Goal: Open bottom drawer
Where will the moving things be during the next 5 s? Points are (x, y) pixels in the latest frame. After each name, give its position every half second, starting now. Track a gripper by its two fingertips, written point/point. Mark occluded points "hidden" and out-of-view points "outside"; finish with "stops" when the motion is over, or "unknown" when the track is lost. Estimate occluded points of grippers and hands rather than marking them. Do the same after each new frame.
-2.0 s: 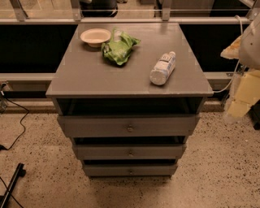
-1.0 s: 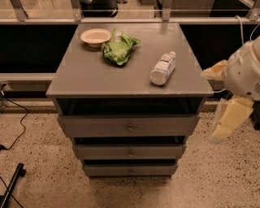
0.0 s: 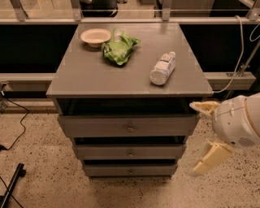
robot gripper with yellow fingers: (190, 105)/(191, 174) (183, 124)/(179, 187) (177, 147)/(170, 205) (172, 148)/(170, 203) (168, 150)/(170, 201) (166, 156)/(171, 204) (162, 161)/(173, 206) (157, 163)/(166, 206) (155, 166)/(162, 205) (156, 168)/(158, 206) (155, 167)/(154, 204)

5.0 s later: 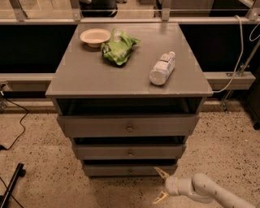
robot gripper with yellow fingers: (155, 167)/(154, 204) (153, 163)/(152, 197) (153, 160)/(153, 193) (155, 159)/(155, 192) (156, 159)/(156, 190) (157, 159)/(157, 188) (157, 160)/(156, 186) (156, 162)/(155, 177) (156, 164)/(155, 177) (156, 165)/(156, 181) (156, 165)/(157, 189)

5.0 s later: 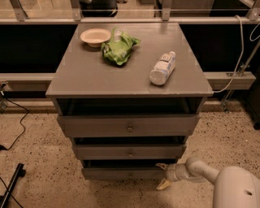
robot gripper with yellow fingers: (156, 165)/(157, 189) (156, 164)/(157, 188) (157, 163)/(158, 187) (157, 164)/(158, 184) (157, 168)/(158, 178) (158, 172)/(159, 180) (159, 176)/(160, 182) (158, 172)/(160, 184) (158, 165)/(160, 193) (159, 164)/(163, 196) (158, 167)/(161, 195)

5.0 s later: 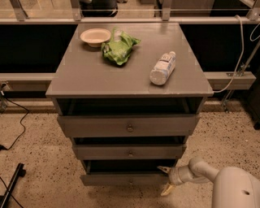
gray drawer with round knob: (130, 175) (130, 176) (130, 178) (131, 181) stops
robot gripper with yellow fingers: (158, 167)/(161, 195) (158, 172)/(160, 187) (158, 181)/(159, 187) (160, 191)/(160, 195) (161, 193)/(161, 196) (159, 181)/(162, 195) (158, 170)/(161, 193) (158, 177)/(159, 181) (159, 177)/(160, 180) (156, 180)/(157, 182) (153, 183)/(154, 185)

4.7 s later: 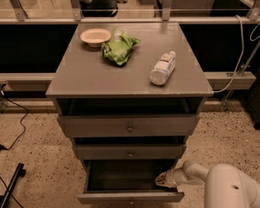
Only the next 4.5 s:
gray drawer with round knob: (131, 183) (131, 183) (131, 186) (131, 188) (131, 190) stops
robot gripper with yellow fingers: (156, 181)/(156, 183) (152, 184)/(153, 187) (153, 192)/(154, 195) (157, 199)/(158, 202) (162, 199)/(163, 202) (166, 199)/(167, 202) (173, 194)/(174, 197) (181, 188)/(182, 192) (190, 186)/(191, 188) (193, 174)/(197, 203)

